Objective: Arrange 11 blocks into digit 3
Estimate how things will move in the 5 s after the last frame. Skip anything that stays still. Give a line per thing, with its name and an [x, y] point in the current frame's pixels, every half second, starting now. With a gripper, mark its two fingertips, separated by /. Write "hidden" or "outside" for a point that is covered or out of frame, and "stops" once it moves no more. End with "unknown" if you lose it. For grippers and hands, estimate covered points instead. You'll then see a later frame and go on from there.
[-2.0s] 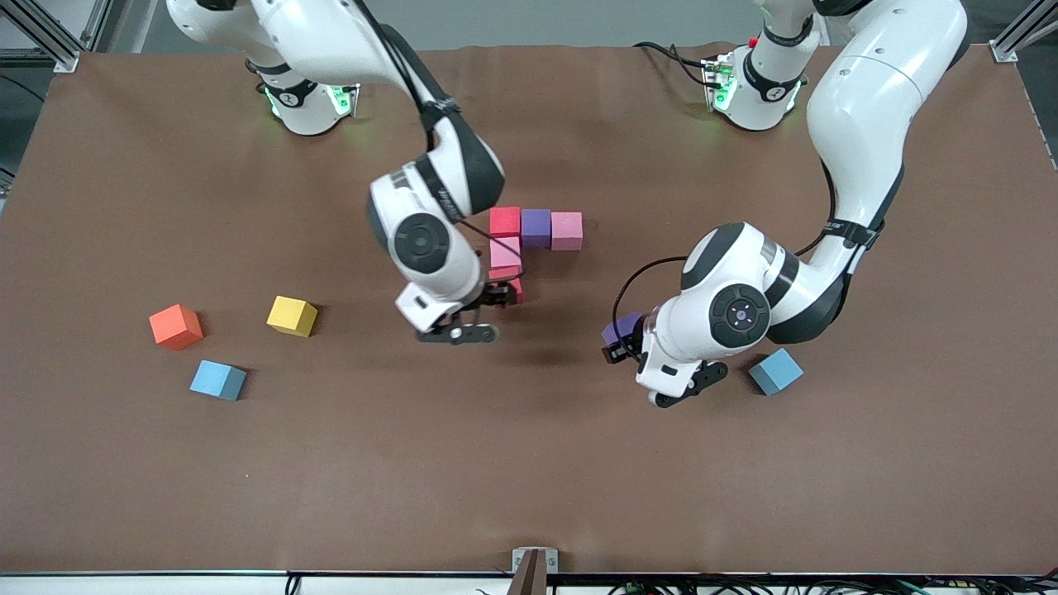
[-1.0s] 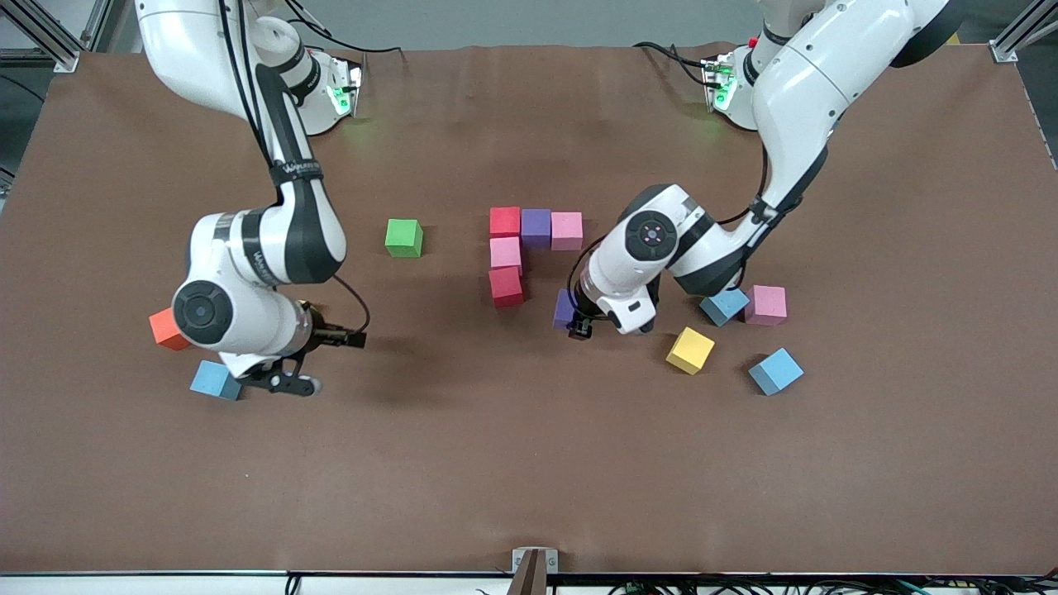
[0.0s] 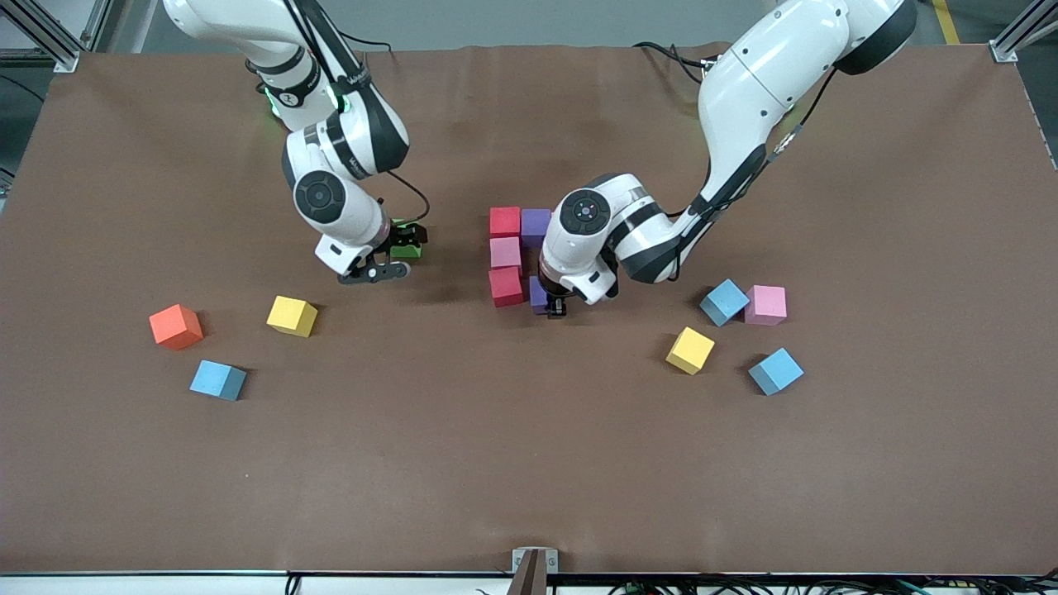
green block: [403, 238] [405, 240] [405, 240] [405, 241] [405, 242] [405, 242] [405, 243] [403, 245] [402, 267] [409, 320] [455, 345]
robot's left gripper: [550, 310]/[548, 286] [545, 305]/[544, 282] [540, 304]/[540, 281] [537, 306]/[537, 283] [538, 310]/[537, 278] [538, 312]/[537, 273] [544, 313]/[549, 273] [562, 339]/[573, 299] [638, 383]/[652, 340] [698, 403]/[717, 362] [705, 385]/[723, 346]
robot's right gripper: [375, 249]/[416, 243] [382, 242]/[423, 234] [382, 242]/[423, 234] [381, 240]/[421, 233] [379, 240]/[419, 233] [379, 243]/[419, 236] [380, 243]/[419, 237] [388, 243]/[414, 238] [386, 272]/[410, 269] [384, 325]/[411, 322] [441, 352]/[468, 351]

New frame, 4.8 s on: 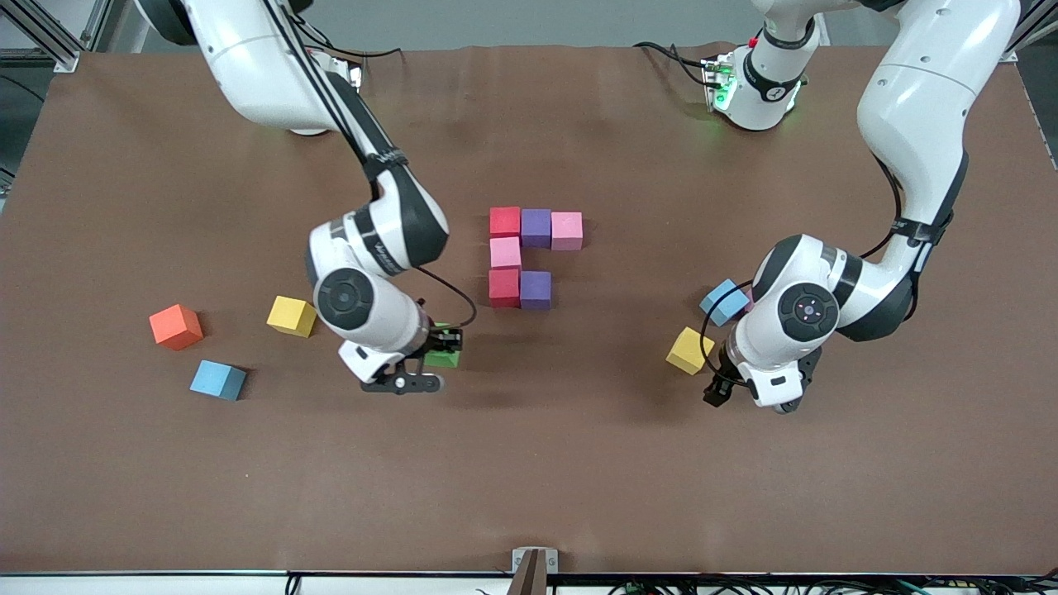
green block: [441, 347] [479, 340] [497, 329] [501, 326] [502, 323] stops
yellow block: [689, 350] [689, 350] [689, 350] [689, 347] [659, 337] [628, 327] [594, 312] [576, 307] [572, 303] stops
robot's left gripper: [711, 393]/[730, 353] [698, 376]/[716, 338] [695, 369]/[711, 335] [694, 366]/[708, 338] [683, 361]/[692, 339] [643, 345]/[647, 321] [606, 324]/[608, 300] [587, 317]/[587, 294] [582, 313]/[583, 291] stops
robot's right gripper: [423, 347]/[451, 347] [465, 342]/[491, 342] [484, 327]/[510, 325] [486, 325]/[511, 323] [490, 324]/[515, 322] [492, 323]/[517, 321] [493, 321]/[518, 319] [491, 320]/[518, 318] [473, 323]/[519, 321] [352, 355]/[402, 366] [282, 352]/[330, 366]

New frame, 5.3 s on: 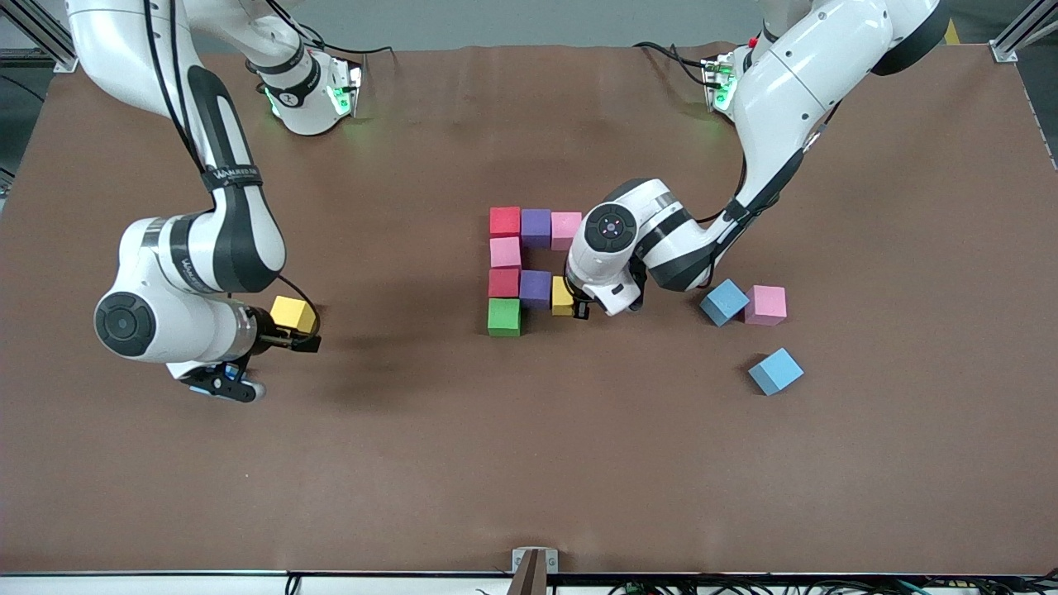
robot's left gripper: [577, 307]/[579, 285] [576, 307]/[578, 285] [574, 306]/[577, 284] [574, 312]/[578, 274] [570, 322]/[576, 280] [567, 327]/[576, 286] stops
robot's right gripper: [270, 327]/[315, 340] [277, 312]/[322, 320] [259, 310]/[303, 313] [258, 312]/[300, 315] [257, 311]/[299, 315] [261, 306]/[302, 310] [264, 306]/[305, 310] [266, 307]/[307, 311] [265, 316]/[306, 321] stops

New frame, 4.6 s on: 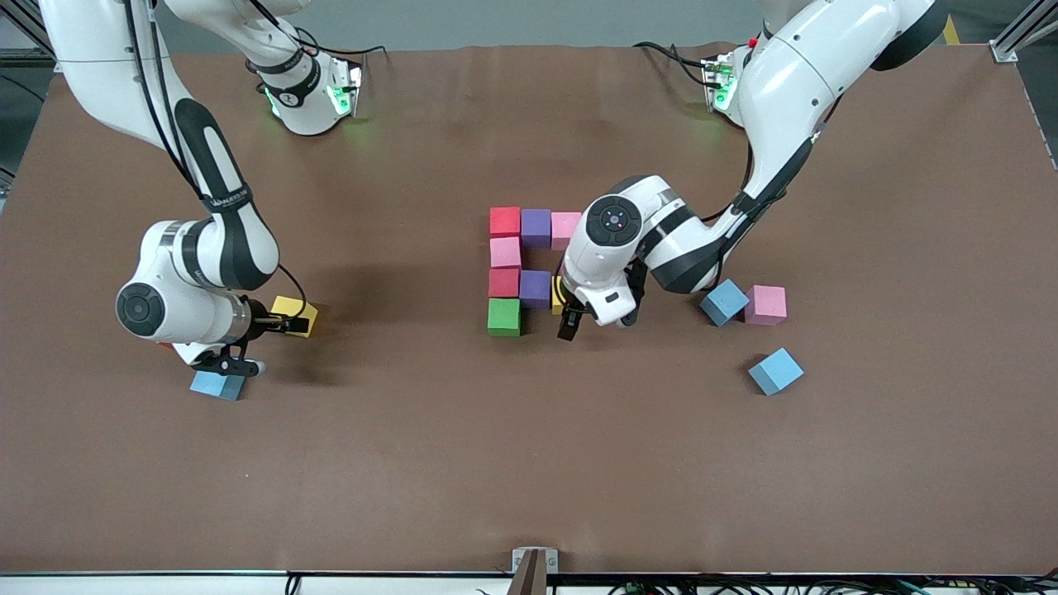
yellow block: [291, 316] [292, 316] [292, 316] [293, 316] [293, 318] [317, 336] [380, 344] [434, 345] [470, 349] [501, 352] [501, 352]
robot's left gripper: [564, 331]/[575, 290] [561, 329]/[572, 288] [560, 327]/[571, 286] [559, 329]/[572, 288] [563, 341]/[577, 300] [604, 383]/[619, 340] [661, 419]/[676, 374] [690, 428]/[708, 384] [688, 427]/[714, 387] [702, 428]/[736, 394] [699, 424]/[736, 394]
robot's right gripper: [263, 322]/[304, 326] [264, 324]/[305, 328] [267, 322]/[307, 327] [274, 323]/[304, 326] [277, 324]/[302, 327] [283, 351]/[309, 350] [364, 354]/[392, 347] [438, 359]/[466, 353] [476, 358]/[503, 355] [485, 361]/[512, 359] [484, 362]/[510, 359]

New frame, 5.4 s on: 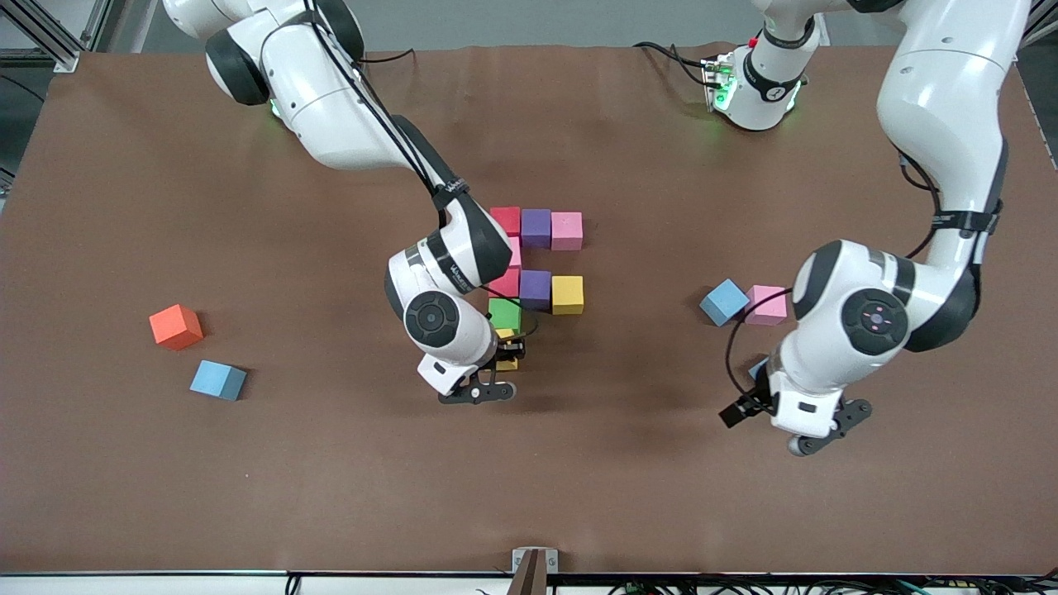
light blue block: [775, 372] [775, 372] [775, 372] [775, 372] [775, 372] [775, 372] [774, 378] [751, 382] [707, 374] [663, 366] [642, 366]
robot's left gripper: [731, 419]/[771, 393] [761, 414]/[798, 388] [779, 406]/[817, 382] [775, 388]/[812, 364] [770, 384]/[807, 361] [766, 384]/[796, 366] [771, 392]/[793, 379] [742, 397]/[764, 383] [680, 386]/[697, 365] [649, 383]/[662, 359] [639, 384]/[652, 360]
robot's right gripper: [486, 359]/[512, 357] [489, 357]/[515, 354] [488, 357]/[512, 355] [489, 355]/[514, 352] [490, 352]/[515, 349] [490, 352]/[515, 349] [483, 350]/[527, 345] [484, 349]/[528, 345] [486, 348]/[530, 343] stops

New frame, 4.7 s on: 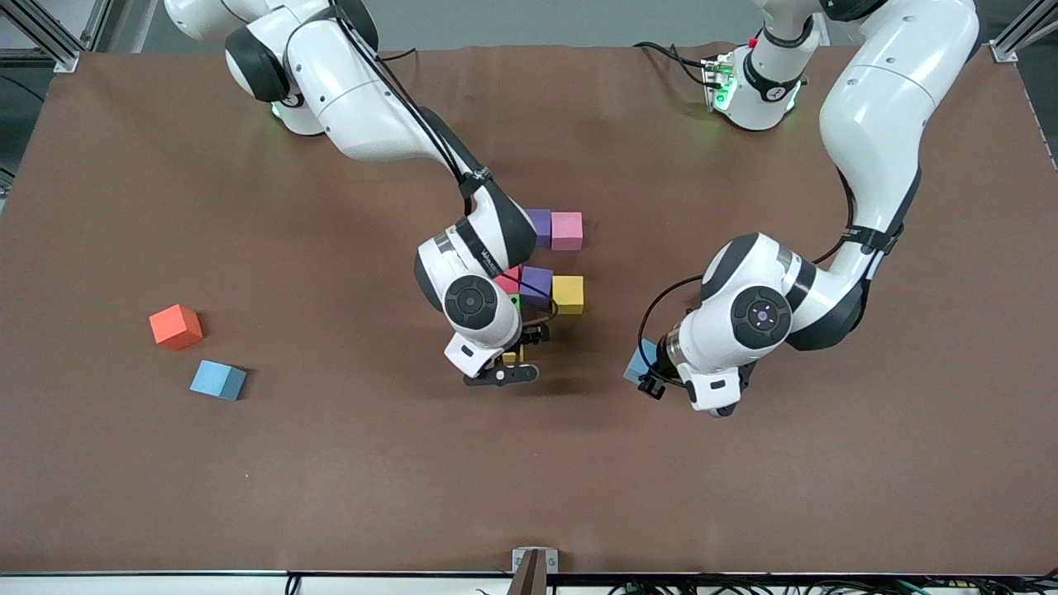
light blue block: [646, 364] [639, 367] [617, 370] [583, 365] [556, 346] [546, 340] [543, 342] stops
robot's left gripper: [645, 381]/[658, 357] [639, 384]/[652, 360] [618, 387]/[628, 362] [586, 381]/[589, 355] [557, 359]/[559, 335] [548, 351]/[550, 327] [544, 356]/[546, 332] [541, 358]/[543, 334] [539, 357]/[541, 332] [540, 368]/[543, 326] [583, 354]/[591, 305]
robot's right gripper: [491, 344]/[535, 339] [491, 344]/[535, 340] [472, 348]/[519, 345] [339, 367]/[391, 377] [159, 351]/[213, 362] [23, 280]/[84, 293] [14, 274]/[80, 282] [26, 277]/[94, 280] [23, 275]/[91, 277] [43, 256]/[108, 258] [45, 254]/[110, 255]

